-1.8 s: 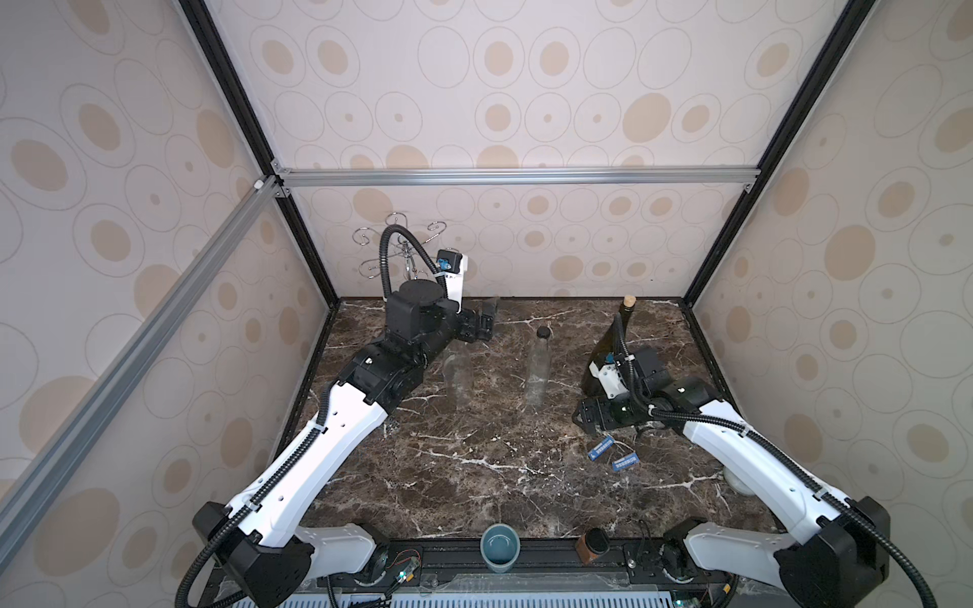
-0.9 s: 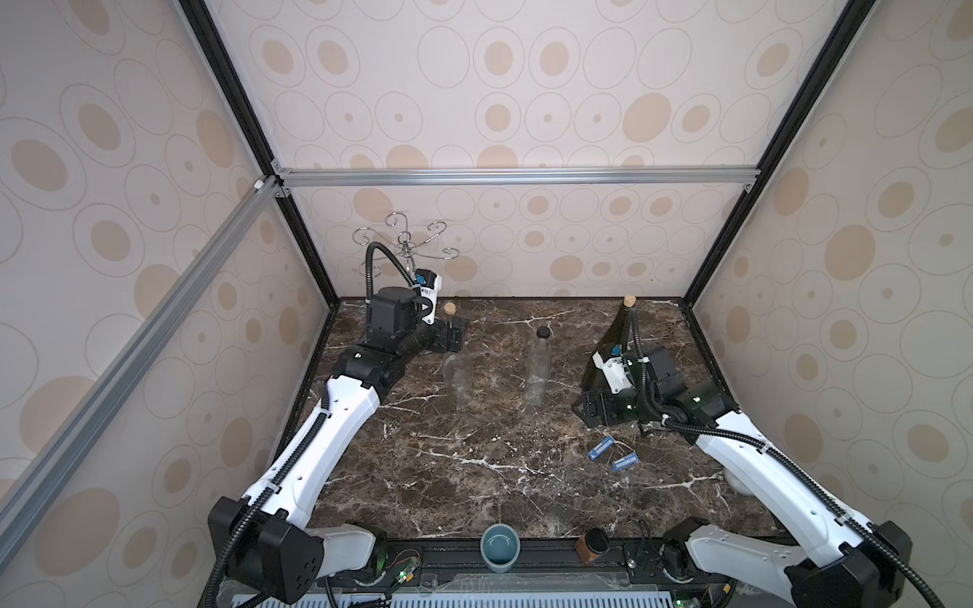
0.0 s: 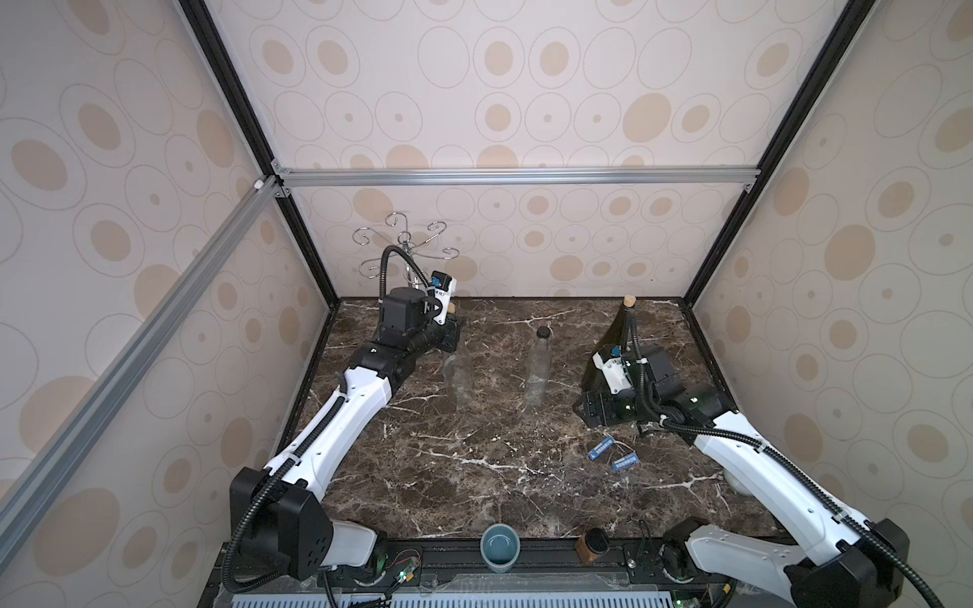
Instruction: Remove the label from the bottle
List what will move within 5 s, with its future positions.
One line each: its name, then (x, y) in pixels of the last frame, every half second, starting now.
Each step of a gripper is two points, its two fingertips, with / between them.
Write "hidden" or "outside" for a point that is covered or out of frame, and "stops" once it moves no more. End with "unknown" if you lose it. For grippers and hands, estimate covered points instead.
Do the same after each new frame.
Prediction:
clear glass bottle with cork: (456, 365) (456, 362) (445, 369) (475, 383) (484, 389) stops
robot's left gripper: (453, 314)/(465, 318) (448, 313)/(459, 316) (438, 322)/(451, 323) (470, 330)/(484, 332) (486, 340)/(500, 343) (488, 344)/(501, 347) (479, 339)/(512, 345) (478, 341)/(522, 352) (471, 337)/(513, 353) (472, 337)/(509, 360) (473, 337)/(505, 364)

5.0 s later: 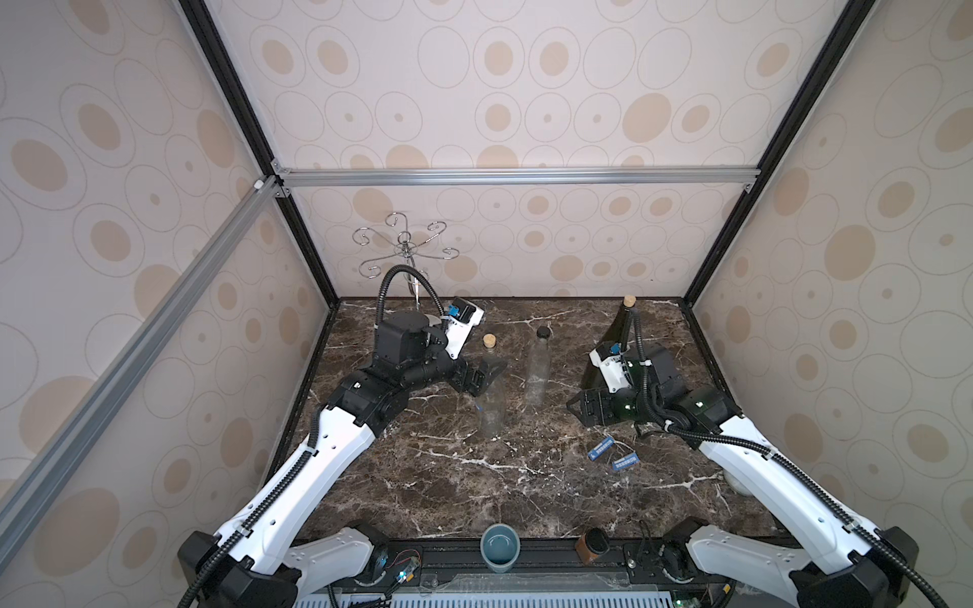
clear glass bottle with cork: (490, 394) (490, 394) (490, 394) (485, 386) (480, 378) (474, 381) (468, 386) (476, 389) (482, 392) stops
robot's left gripper: (472, 337)/(505, 364) (477, 341)/(501, 365) (489, 344)/(501, 358) (490, 342)/(497, 351) (478, 329)/(487, 335) (459, 323)/(472, 326) (459, 339)/(473, 341) (464, 342)/(477, 344) (464, 337)/(490, 340) (474, 337)/(514, 350) (471, 329)/(504, 352)
robot's right gripper: (566, 404)/(596, 397) (567, 403)/(596, 396) (566, 402)/(596, 395) (553, 398)/(578, 388) (541, 398)/(563, 386) (518, 395)/(537, 382) (514, 390)/(534, 378) (515, 390)/(536, 377) (517, 390)/(538, 378) (525, 393)/(547, 379) (532, 401)/(555, 386)

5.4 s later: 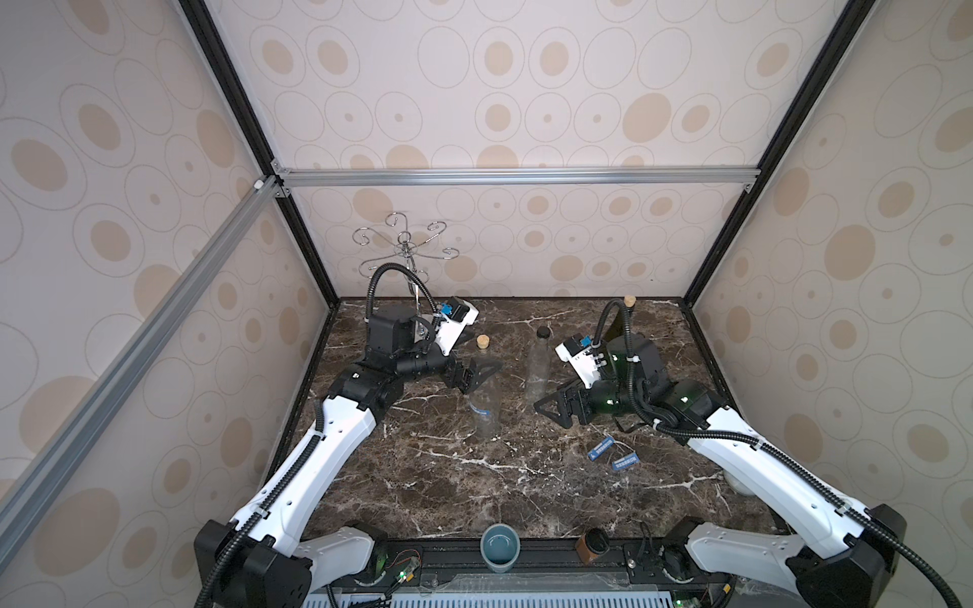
robot's left gripper: (475, 335)/(500, 365) (482, 335)/(498, 356) (487, 338)/(493, 347) (470, 326)/(479, 332) (470, 324)/(482, 327) (474, 340)/(486, 342) (473, 340)/(494, 344) (471, 338)/(515, 357) (461, 330)/(496, 358) stops
robot's right gripper: (532, 404)/(555, 388) (533, 404)/(555, 388) (532, 404)/(555, 388) (524, 395)/(546, 381) (507, 394)/(529, 381) (507, 392)/(529, 379) (511, 392)/(534, 378) (527, 389)/(551, 375) (547, 392)/(574, 380) (557, 396)/(585, 387) (556, 396)/(584, 387)

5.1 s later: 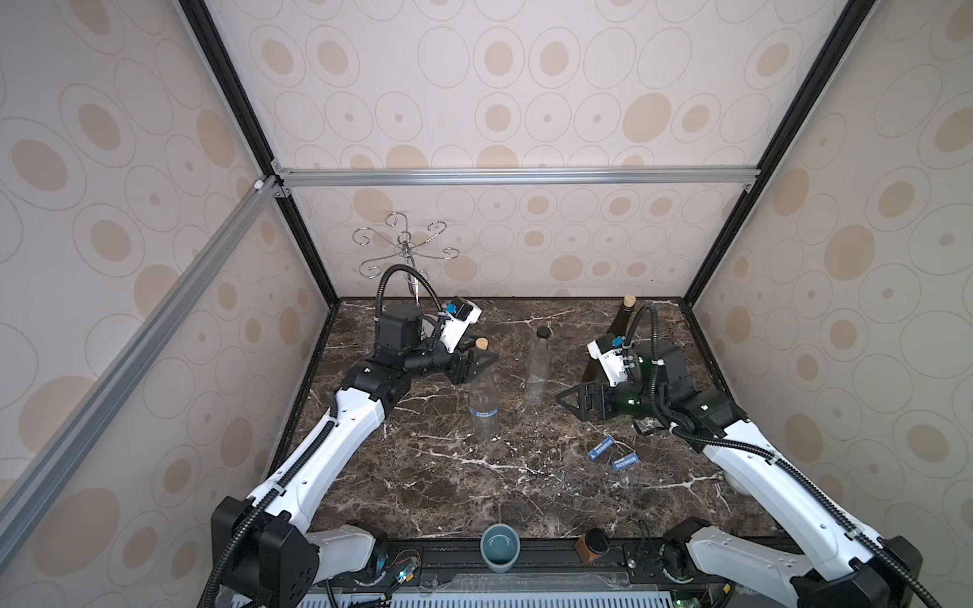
robot's left gripper: (482, 340)/(497, 356) (484, 339)/(491, 346) (474, 325)/(484, 331) (482, 331)/(494, 335) (480, 342)/(493, 345) (480, 340)/(499, 343) (469, 333)/(514, 349) (468, 330)/(504, 357) (474, 333)/(501, 360) (486, 338)/(504, 357) (490, 338)/(498, 346)
robot's right gripper: (556, 396)/(583, 387) (552, 396)/(579, 389) (527, 396)/(553, 384) (514, 396)/(539, 383) (514, 394)/(540, 382) (515, 395)/(542, 382) (529, 394)/(557, 381) (539, 397)/(568, 384) stops

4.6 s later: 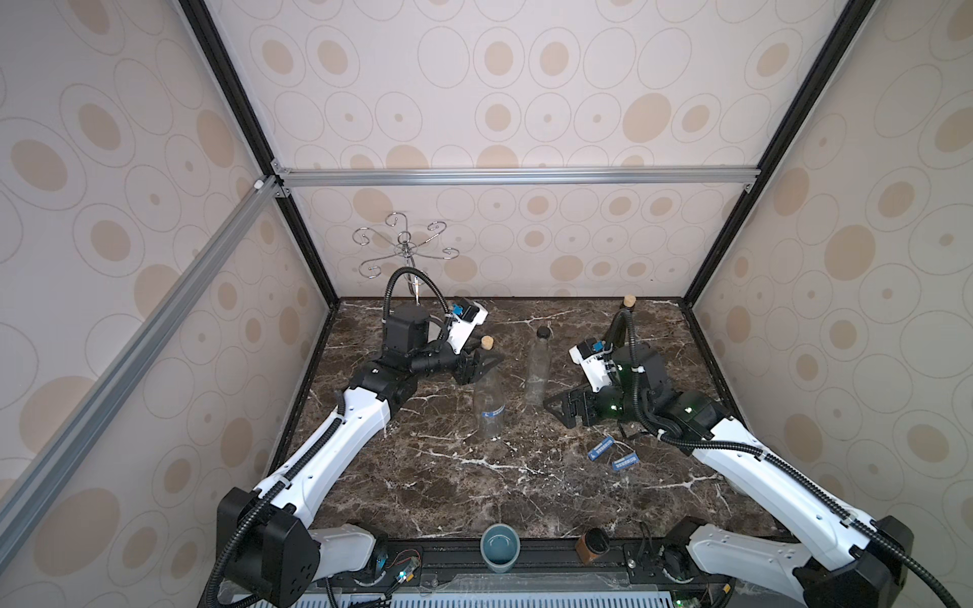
robot's left gripper: (488, 340)/(502, 356) (488, 337)/(496, 345) (475, 330)/(485, 336) (477, 332)/(489, 336) (481, 347)/(494, 349) (474, 344)/(500, 348) (473, 343)/(517, 358) (466, 337)/(504, 360) (478, 339)/(504, 363) (487, 339)/(504, 357) (492, 342)/(501, 351)
robot's right gripper: (543, 401)/(571, 389) (541, 402)/(569, 391) (536, 395)/(564, 384) (531, 390)/(557, 379) (526, 393)/(550, 383) (524, 392)/(549, 383) (527, 394)/(553, 384) (532, 400)/(558, 388) (521, 410)/(545, 398) stops

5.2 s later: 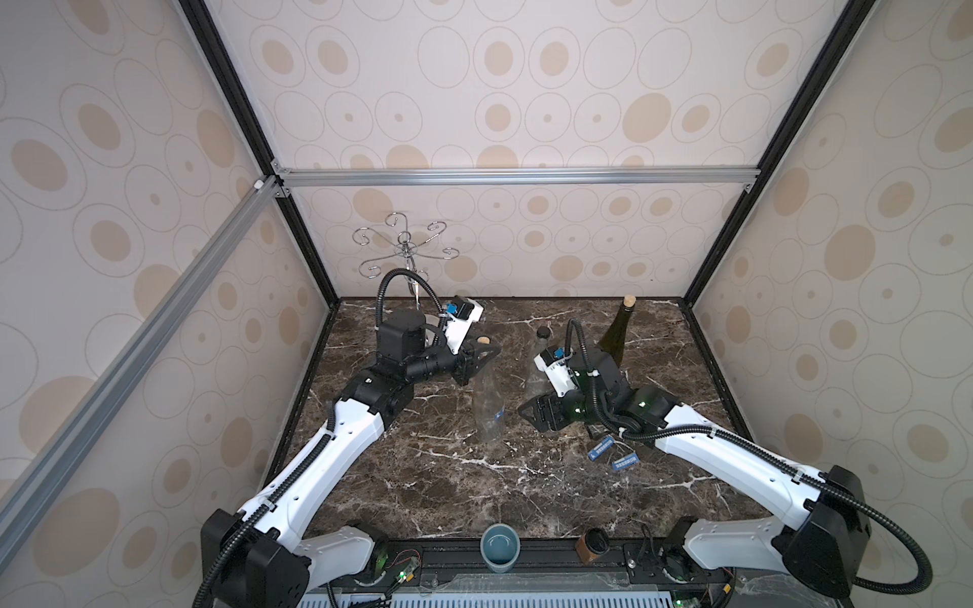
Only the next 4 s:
robot's right gripper: (516, 408)/(540, 397) (505, 416)/(529, 403) (493, 418)/(517, 405) (491, 410)/(515, 400) (496, 411)/(521, 402) (503, 404)/(529, 396) (494, 414)/(516, 405) (492, 410)/(501, 407) (493, 410)/(501, 407)

